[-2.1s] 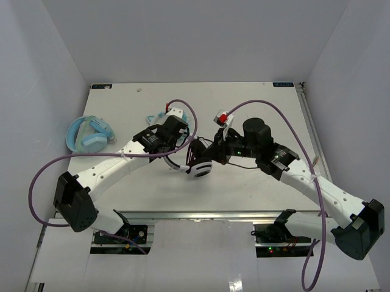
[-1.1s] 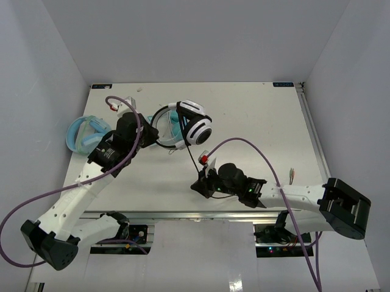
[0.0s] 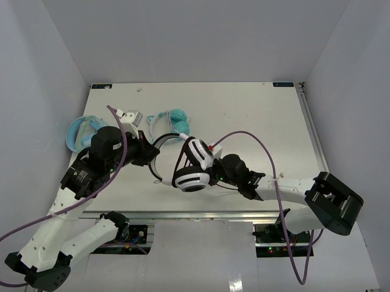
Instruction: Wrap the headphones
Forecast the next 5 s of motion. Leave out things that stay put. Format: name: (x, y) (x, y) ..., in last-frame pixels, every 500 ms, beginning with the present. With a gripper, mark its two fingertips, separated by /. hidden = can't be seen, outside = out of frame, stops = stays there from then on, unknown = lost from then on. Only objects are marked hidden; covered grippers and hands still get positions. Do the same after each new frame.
black and white headphones: (183, 162) (183, 172) (185, 164) (192, 162) (196, 158) (195, 156) (191, 155) (190, 156) (188, 153) (185, 150) (183, 145)
robot's left gripper: (159, 150)/(159, 150) (163, 156)/(163, 156) (162, 152)/(162, 152) (169, 150)/(169, 150) (170, 142)/(170, 142) (169, 139)/(169, 139) (164, 142)/(164, 142) (163, 144)/(163, 144) (161, 146)/(161, 146) (159, 143)/(159, 143) (157, 142)/(157, 142)
robot's right gripper: (198, 173)/(198, 172) (205, 166)/(205, 166) (203, 131)/(203, 131) (209, 139)/(209, 139) (209, 135)/(209, 135) (205, 134)/(206, 134) (200, 147)/(201, 147) (191, 159)/(191, 159) (187, 165)/(187, 165) (182, 172)/(182, 172) (183, 172)/(183, 171)

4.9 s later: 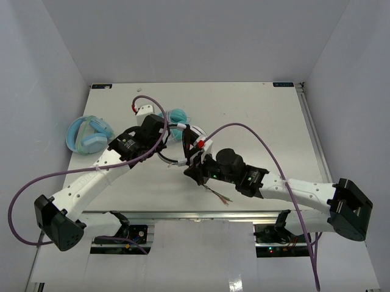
black and white headphones: (183, 146) (182, 140) (181, 138) (180, 135) (180, 136) (181, 138) (186, 150) (185, 157) (185, 168) (188, 165) (193, 163)
robot's left gripper: (157, 142)/(157, 142) (155, 142)/(155, 142) (154, 143)/(154, 143) (152, 140)/(152, 140) (152, 141)/(152, 141) (152, 141)/(152, 141) (156, 143)/(156, 143) (163, 143)/(163, 143) (166, 143)/(166, 143) (169, 131)/(169, 131) (178, 133)/(178, 133)
robot's right gripper: (184, 172)/(184, 172) (187, 174)/(189, 173) (186, 176)/(190, 172) (186, 177)/(190, 173) (189, 184)/(192, 181) (189, 190)/(192, 187) (196, 187)/(196, 186) (204, 161)/(205, 161) (210, 160)/(211, 160) (212, 155)/(212, 155) (217, 153)/(217, 153)

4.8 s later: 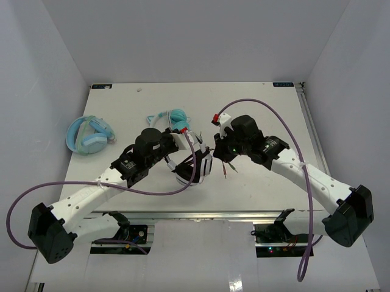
black and white headphones: (190, 162) (196, 163) (209, 160) (221, 157) (230, 159) (232, 158) (232, 157) (232, 156) (232, 156) (231, 149) (230, 147)
robot's left gripper: (175, 132)/(175, 132) (184, 134)/(184, 134) (195, 136)/(195, 136) (223, 129)/(223, 129) (229, 131)/(230, 132) (226, 134)/(227, 139) (226, 132)/(227, 139) (226, 125)/(228, 139) (225, 121)/(229, 138) (217, 106)/(228, 121) (199, 100)/(219, 111)
robot's right gripper: (214, 154)/(214, 154) (219, 154)/(219, 154) (228, 155)/(228, 155) (248, 152)/(248, 152) (253, 152)/(255, 152) (252, 147)/(256, 148) (253, 144)/(260, 146) (256, 140)/(264, 143) (259, 132)/(267, 134) (253, 130)/(263, 131) (235, 130)/(248, 129)

